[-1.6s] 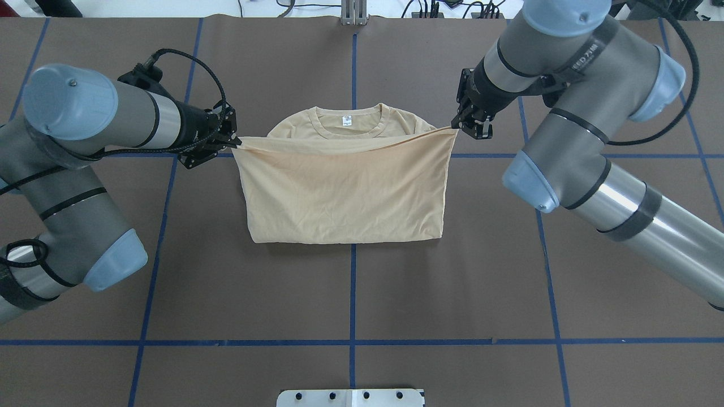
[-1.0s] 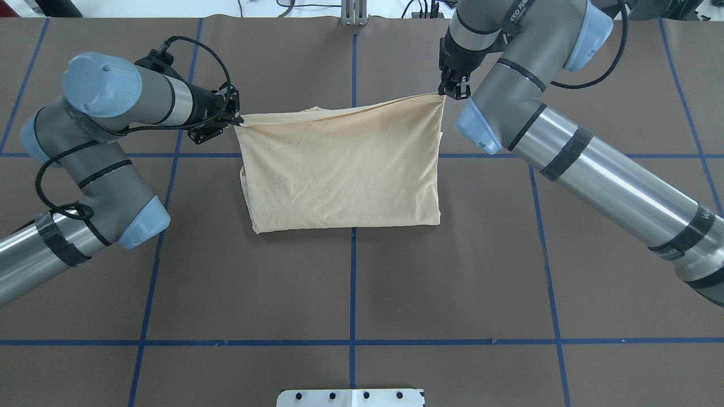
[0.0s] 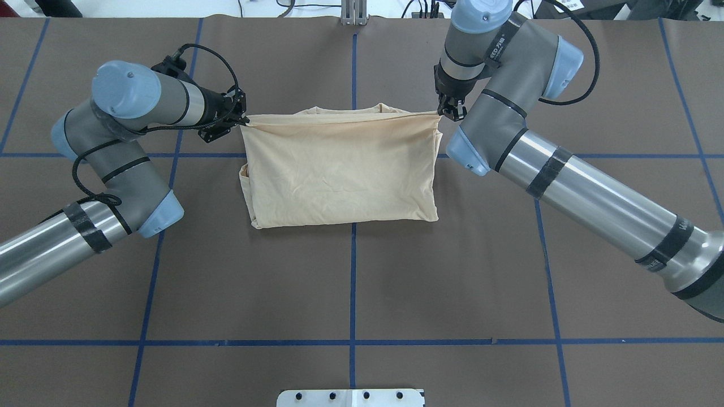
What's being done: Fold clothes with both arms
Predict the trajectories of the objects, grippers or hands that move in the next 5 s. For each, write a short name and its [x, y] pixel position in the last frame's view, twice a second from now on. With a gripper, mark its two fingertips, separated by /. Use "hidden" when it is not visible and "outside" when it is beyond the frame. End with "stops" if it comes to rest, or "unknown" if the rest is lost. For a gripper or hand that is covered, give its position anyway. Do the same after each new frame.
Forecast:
robot's left gripper: [248, 121]/[249, 120] [250, 122]/[251, 119] [252, 123]/[255, 119] [252, 122]/[256, 117] [253, 115]/[258, 109] [245, 113]/[250, 107] [240, 105]/[244, 99] [240, 101]/[245, 95] [237, 102]/[242, 96] [232, 101]/[237, 95] [230, 101]/[235, 95]
robot's right gripper: [448, 115]/[448, 115] [451, 116]/[451, 116] [446, 113]/[446, 113] [443, 109]/[446, 117] [434, 106]/[449, 136] [444, 163]/[465, 199] [435, 190]/[457, 227] [434, 201]/[453, 233] [430, 205]/[445, 229] [435, 213]/[436, 214] [438, 204]/[438, 204]

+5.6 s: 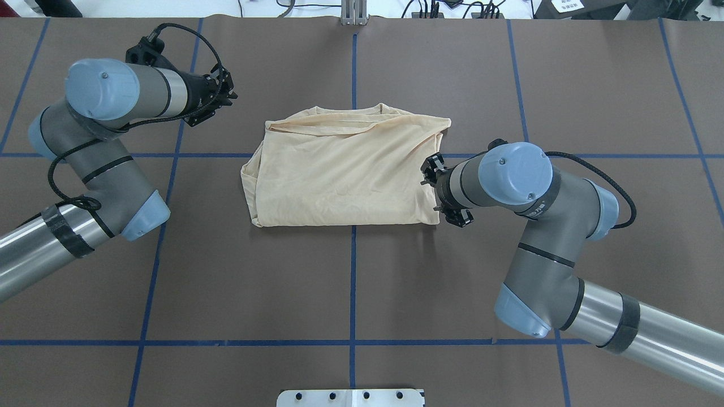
robot's right gripper: [427, 185]/[437, 205] [428, 185]/[447, 221] [423, 200]/[441, 230] [431, 209]/[434, 213] [436, 205]/[436, 205] [437, 205]/[438, 205] [430, 193]/[442, 214] [427, 190]/[443, 219] [428, 195]/[440, 217] [433, 208]/[433, 208] [440, 209]/[440, 209]

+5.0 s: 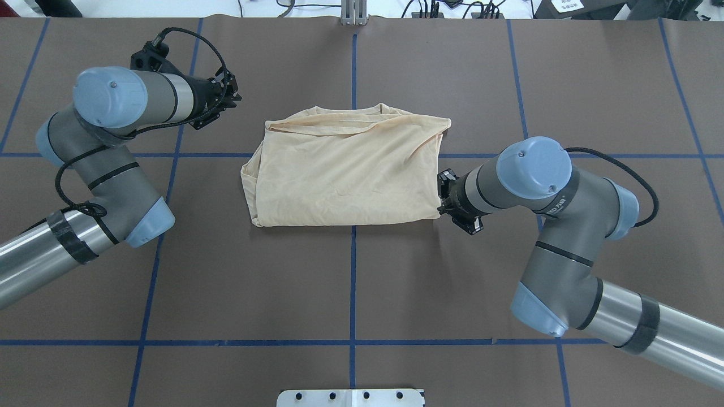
cream T-shirt: [346, 168] [379, 196] [428, 276] stops
robot's left gripper: [234, 102]/[239, 96] [238, 102]/[243, 96] [255, 111]/[259, 104] [282, 154]/[288, 146] [295, 227]/[307, 215] [303, 282]/[318, 268] [307, 283]/[322, 271] [305, 261]/[319, 248] [304, 259]/[318, 246] [305, 266]/[319, 253] [309, 265]/[317, 257]
robot's right gripper: [441, 209]/[442, 210] [473, 257]/[473, 258] [487, 365]/[490, 368] [468, 356]/[500, 390] [461, 200]/[494, 236] [466, 134]/[493, 169] [467, 132]/[494, 167] [467, 136]/[494, 170] stops

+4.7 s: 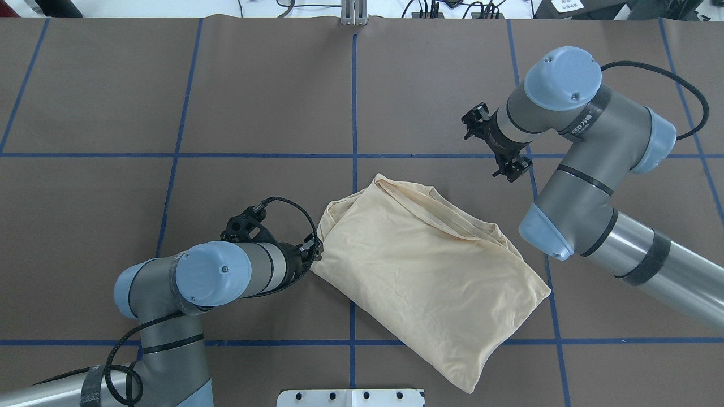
cream T-shirt: [429, 277] [429, 277] [397, 256] [374, 224] [363, 209] stops
robot's left gripper: [306, 266]/[319, 254] [312, 260]/[313, 259] [297, 191]/[298, 191] [303, 124]/[304, 123] [293, 114]/[316, 101] [269, 128]/[301, 110] [267, 128]/[299, 110] [267, 128]/[299, 110] [268, 128]/[300, 109] [266, 128]/[297, 108] [250, 165]/[280, 143]
robot's right gripper: [469, 139]/[495, 172] [468, 138]/[494, 172] [468, 138]/[494, 171] [462, 135]/[488, 168] [441, 139]/[467, 173] [397, 201]/[419, 237] [403, 227]/[425, 263] [411, 249]/[434, 283] [412, 259]/[427, 280] [418, 264]/[419, 265] [422, 265]/[423, 266]

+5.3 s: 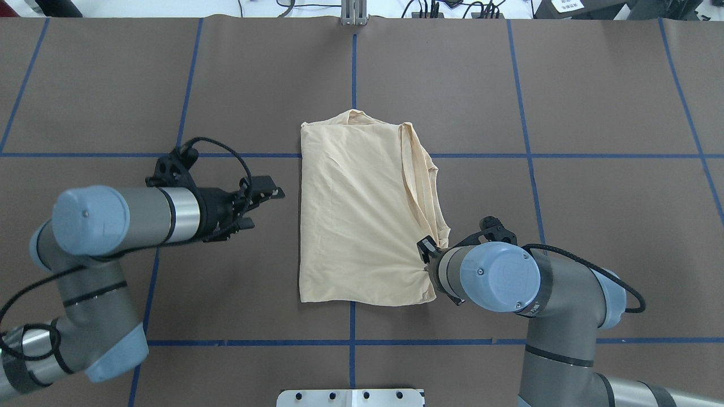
cream T-shirt: [369, 213] [369, 213] [369, 213] [369, 213] [369, 213] [369, 213] [371, 214] [373, 205] [374, 181] [373, 170] [372, 160]
robot's left gripper: [255, 219]/[283, 192] [288, 283]/[312, 253] [296, 305]/[319, 274] [297, 304]/[317, 276] [301, 300]/[316, 277] [310, 288]/[311, 285] [313, 283]/[314, 282] [311, 254]/[311, 253] [310, 172]/[311, 171] [308, 124]/[309, 123] [306, 105]/[306, 104]
robot's right gripper: [429, 268]/[430, 269] [429, 269]/[430, 271] [428, 269]/[429, 270] [429, 269]/[430, 271] [429, 269]/[430, 271] [429, 269]/[430, 271] [430, 272]/[431, 274] [433, 236]/[433, 238] [428, 183]/[428, 185] [417, 144]/[418, 145] [416, 122]/[417, 123]

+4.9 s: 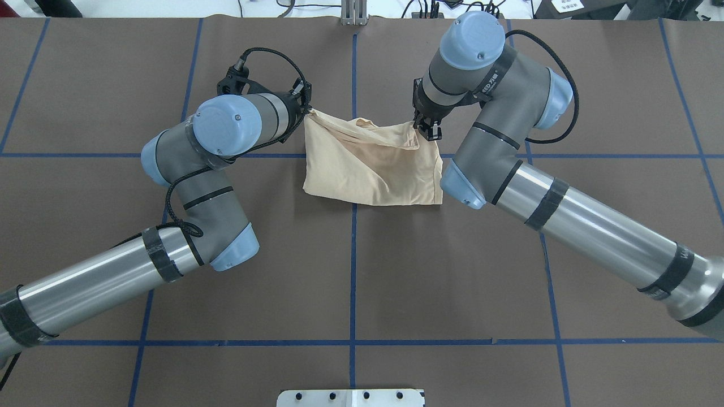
cream T-shirt: [372, 162] [371, 153] [370, 147] stops
robot's left gripper: [307, 108]/[307, 107] [296, 94]/[302, 85] [275, 86]/[295, 58] [242, 97]/[268, 76] [148, 116]/[181, 110] [2, 129]/[40, 145] outside outside outside outside outside
robot's right gripper: [416, 126]/[417, 127] [411, 100]/[415, 111] [414, 68]/[428, 103] [422, 71]/[441, 107] [527, 70]/[559, 97] [654, 98]/[692, 112] outside outside outside outside outside

